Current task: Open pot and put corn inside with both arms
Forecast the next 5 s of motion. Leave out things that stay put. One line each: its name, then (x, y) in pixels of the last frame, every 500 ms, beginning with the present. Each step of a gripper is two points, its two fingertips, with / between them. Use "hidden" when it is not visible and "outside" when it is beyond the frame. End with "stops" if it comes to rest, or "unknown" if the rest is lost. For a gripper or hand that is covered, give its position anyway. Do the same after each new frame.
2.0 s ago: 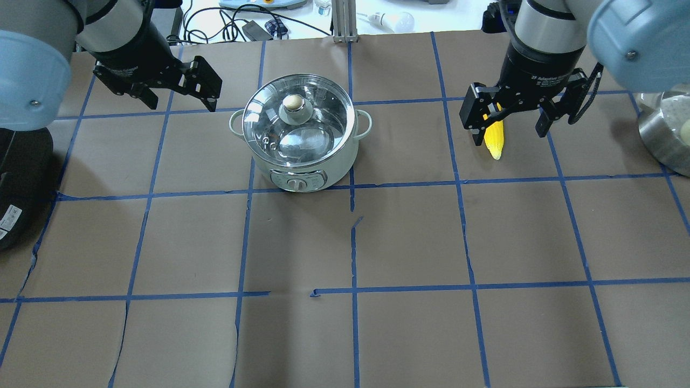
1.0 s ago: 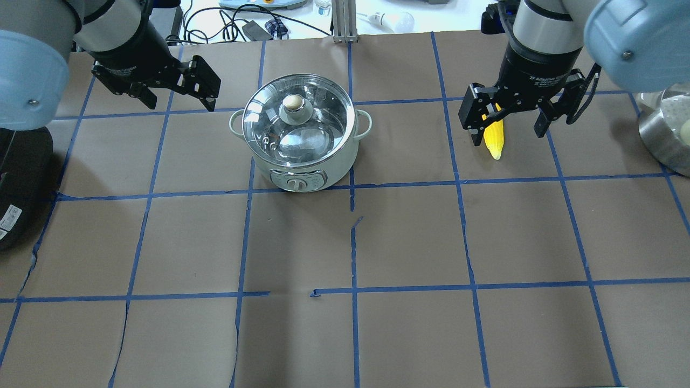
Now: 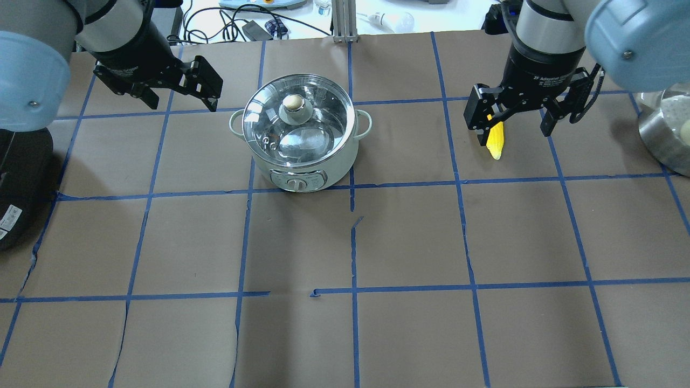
glass pot lid: (299, 119) (299, 119) (299, 119) (299, 119) (299, 119) (299, 117) (296, 116) (240, 119) (183, 123) (126, 127) (134, 150)
robot's left gripper: (159, 105)/(213, 107) (162, 106)/(215, 107) (194, 99)/(242, 98) (248, 87)/(292, 84) (274, 99)/(316, 95) (284, 108)/(315, 105) (285, 100)/(307, 99) (240, 76)/(264, 75) (154, 75)/(179, 76) (107, 111)/(130, 114) (129, 150)/(149, 152)
robot's right gripper: (483, 141)/(541, 132) (486, 145)/(544, 136) (486, 146)/(544, 137) (487, 135)/(546, 127) (485, 133)/(544, 126) (482, 151)/(541, 149) (478, 137)/(537, 135) (471, 122)/(525, 119) (461, 106)/(510, 104) (470, 98)/(513, 100) (482, 106)/(520, 110)

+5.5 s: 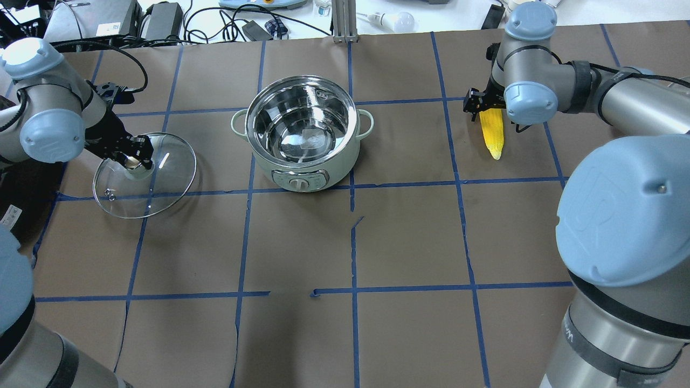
yellow corn cob: (492, 124) (484, 104) (475, 84) (404, 70) (336, 100) (311, 120) (303, 130) stops
robot's left gripper: (130, 166)/(149, 166) (134, 177)/(153, 176) (118, 164)/(150, 164) (104, 110)/(151, 110) (132, 108)/(187, 108) (140, 123)/(196, 123) (149, 112)/(205, 111) (156, 105)/(212, 105) (157, 98)/(213, 97) stops
robot's right gripper: (476, 117)/(513, 119) (487, 118)/(505, 118) (479, 84)/(497, 84) (394, 53)/(411, 51) (319, 91)/(333, 88) (301, 105)/(317, 102) (292, 104)/(333, 96) (343, 94)/(387, 87) (429, 72)/(478, 68) (478, 79)/(531, 75) (487, 82)/(542, 79)

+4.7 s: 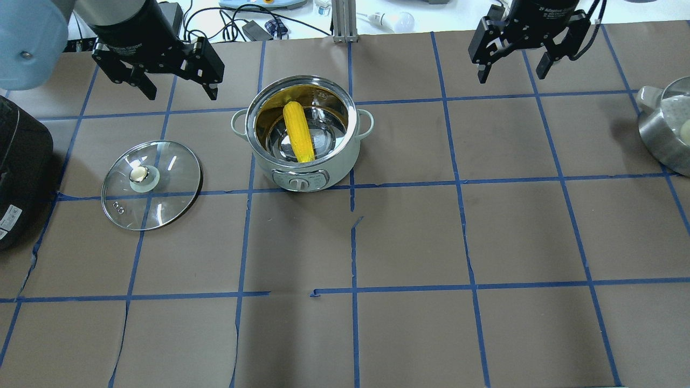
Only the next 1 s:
robot's right gripper: (483, 79)/(537, 75) (487, 86)/(543, 83) (487, 101)/(544, 100)

